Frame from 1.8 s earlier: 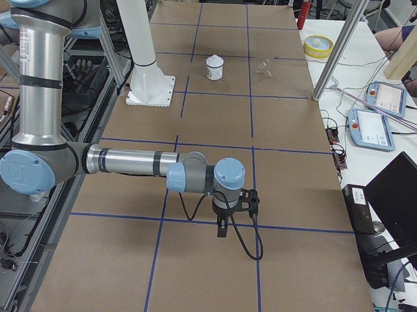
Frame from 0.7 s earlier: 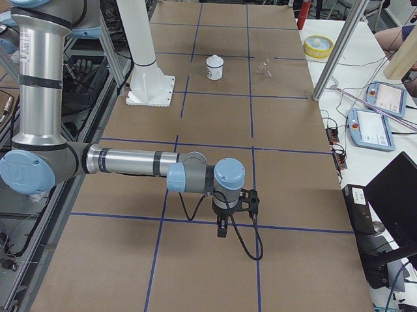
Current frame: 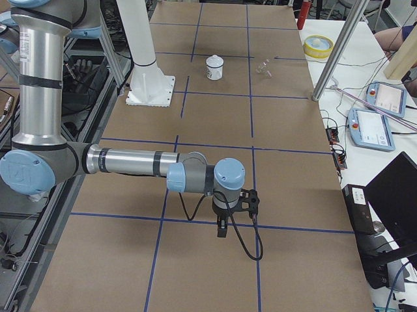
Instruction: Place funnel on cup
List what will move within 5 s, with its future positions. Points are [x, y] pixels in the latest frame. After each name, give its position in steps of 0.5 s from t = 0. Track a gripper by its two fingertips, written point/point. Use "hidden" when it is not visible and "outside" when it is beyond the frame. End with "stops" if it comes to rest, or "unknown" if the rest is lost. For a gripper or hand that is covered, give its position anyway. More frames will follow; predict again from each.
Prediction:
white round lid with knob: [214, 60] [214, 60] [214, 60] [214, 60] [214, 60] [214, 60] [215, 59] [216, 56] [217, 54] [214, 51] [209, 48]
robot's left gripper: outside [240, 3]/[241, 8] [237, 15]/[241, 19] [230, 36]/[235, 41] [216, 50]/[221, 57] [211, 55]/[217, 62] [212, 56]/[217, 62] [213, 58]/[216, 62] [217, 49]/[219, 51] [216, 35]/[218, 37] [207, 46]/[209, 49]

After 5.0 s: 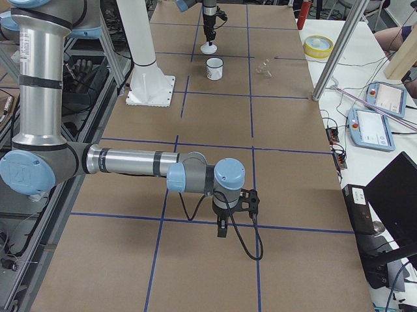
white round lid with knob: [208, 48] [206, 55] [206, 57] [206, 59] stops
robot's left gripper: [206, 48]/[208, 50] [205, 55]/[207, 58] [206, 57]/[208, 59] [210, 48]/[216, 53] [231, 46]/[241, 47] [247, 51]/[258, 46] [259, 57]/[269, 51] [262, 62]/[272, 56] [263, 64]/[271, 58] stops

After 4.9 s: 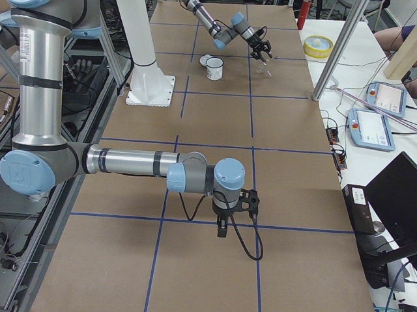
clear glass funnel: [264, 68] [265, 68] [259, 64] [248, 57] [238, 51] [226, 48] [214, 50] [213, 55] [214, 60] stops
robot's left gripper: [264, 65]/[270, 61] [266, 65]/[270, 62] [273, 57]/[273, 57] [268, 51]/[268, 50] [248, 48]/[249, 48] [229, 50]/[229, 50] [220, 58]/[220, 58] [221, 63]/[221, 63] [219, 65]/[220, 65] stops

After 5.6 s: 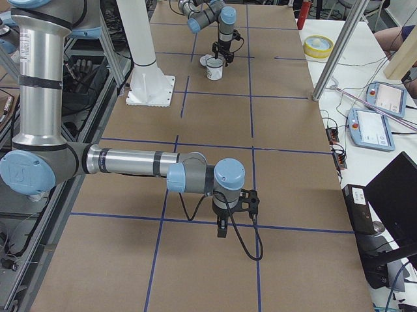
robot's left gripper: [216, 61]/[225, 68] [228, 42]/[235, 49] [242, 21]/[245, 27] outside/[246, 2] outside outside outside outside outside outside outside

